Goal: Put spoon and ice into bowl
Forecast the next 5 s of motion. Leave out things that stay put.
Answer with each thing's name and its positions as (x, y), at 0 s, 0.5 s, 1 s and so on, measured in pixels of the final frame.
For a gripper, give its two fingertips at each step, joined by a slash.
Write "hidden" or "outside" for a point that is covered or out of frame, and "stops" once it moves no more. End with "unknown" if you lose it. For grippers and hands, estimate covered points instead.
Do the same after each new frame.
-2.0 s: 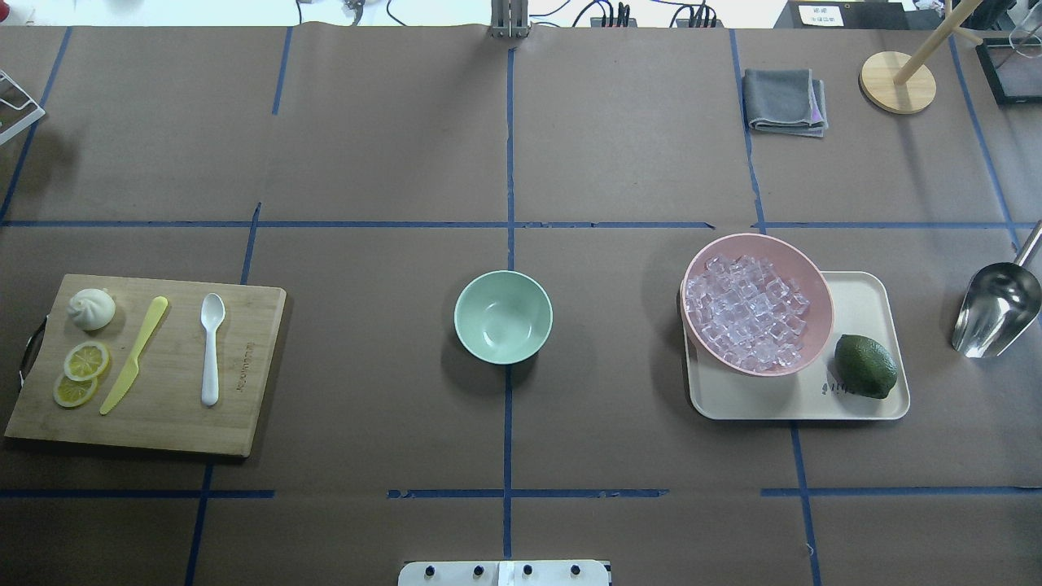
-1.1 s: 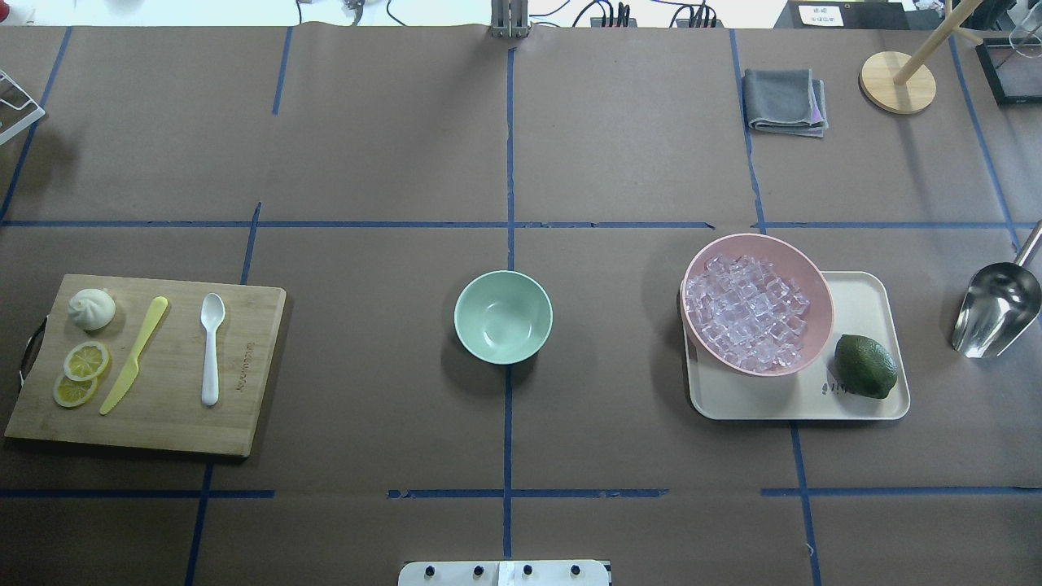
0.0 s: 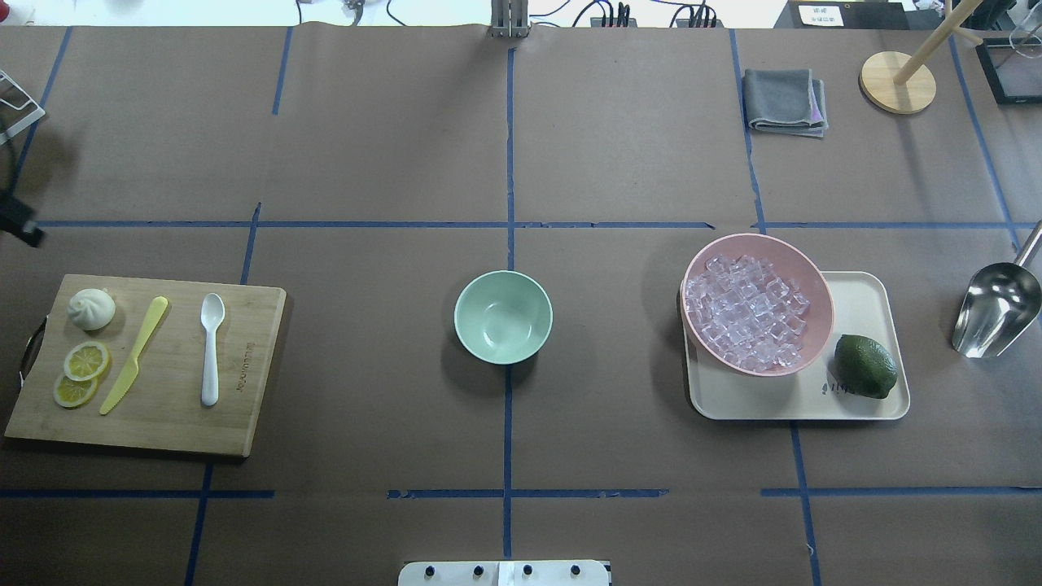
white plastic spoon: (212, 347) (212, 347) (212, 347) (212, 347) (212, 347) (217, 345) (255, 326) (362, 316) (451, 322) (488, 333) (497, 339)
robot's left gripper: outside/(16, 239) (129, 295)/(194, 288) (168, 329)/(232, 324) (179, 337)/(235, 333) (192, 340)/(236, 337) (214, 340)/(224, 339) (249, 321)/(259, 321) (363, 293)/(373, 293) (463, 313)/(473, 314) (486, 320)/(496, 321) (476, 322)/(518, 324)

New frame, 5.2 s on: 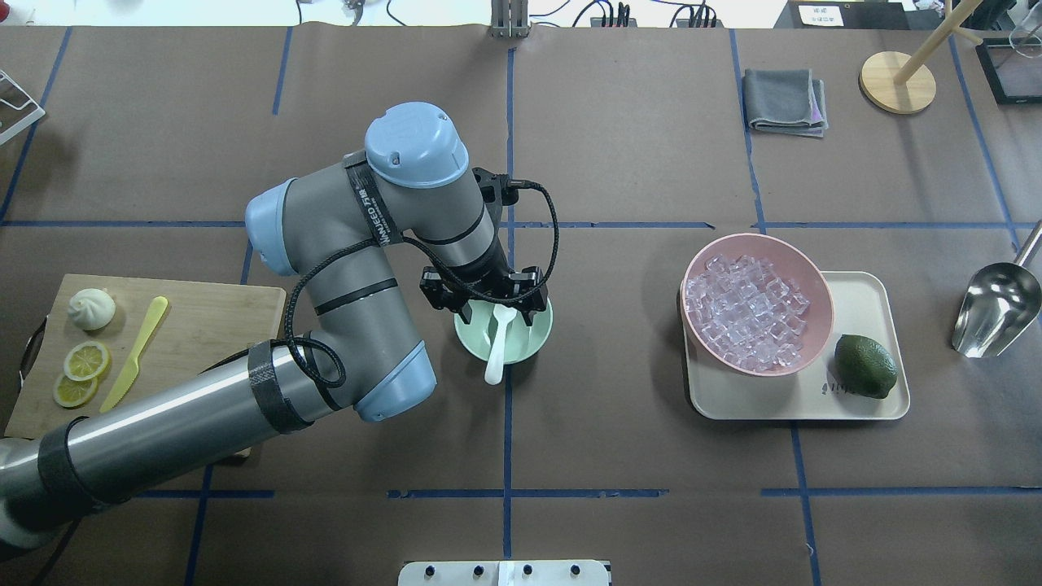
robot's left gripper: (472, 317)/(529, 318) (448, 258)/(508, 252) (379, 221)/(434, 212) (368, 218)/(423, 209) (361, 223)/(415, 213) (357, 224)/(412, 215) (358, 224)/(412, 214) (359, 224)/(413, 214) (360, 223)/(415, 213) (361, 223)/(416, 212) (352, 224)/(408, 214)
robot's right gripper: outside (949, 207)/(1010, 215) (792, 246)/(861, 244) (742, 283)/(807, 271) (733, 313)/(792, 299) (733, 321)/(787, 308) (736, 320)/(785, 308) (748, 314)/(777, 307) (751, 305)/(766, 301) (669, 270)/(685, 269) (571, 303)/(586, 305)

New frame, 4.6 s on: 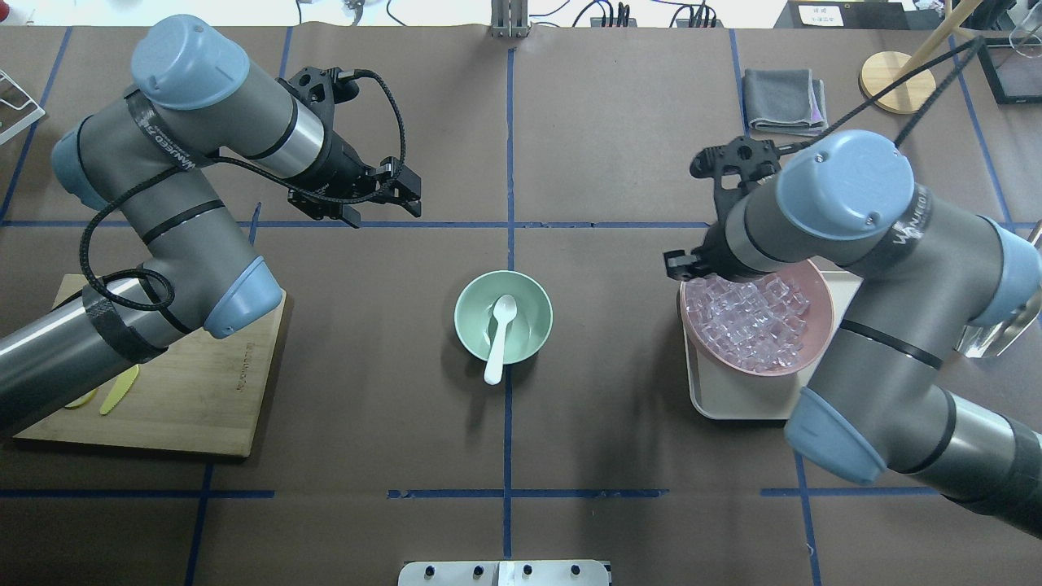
robot's left gripper: (359, 224)/(415, 213) (350, 223)/(406, 213) (341, 227)/(396, 217) (339, 228)/(394, 218) (286, 232)/(337, 222) (143, 222)/(186, 220) (12, 184)/(51, 191) outside outside outside outside
robot's right gripper: (648, 272)/(664, 272) (552, 310)/(567, 312) (517, 311)/(532, 313) (505, 301)/(538, 308) (544, 244)/(604, 263) (795, 184)/(854, 199) outside outside outside outside outside

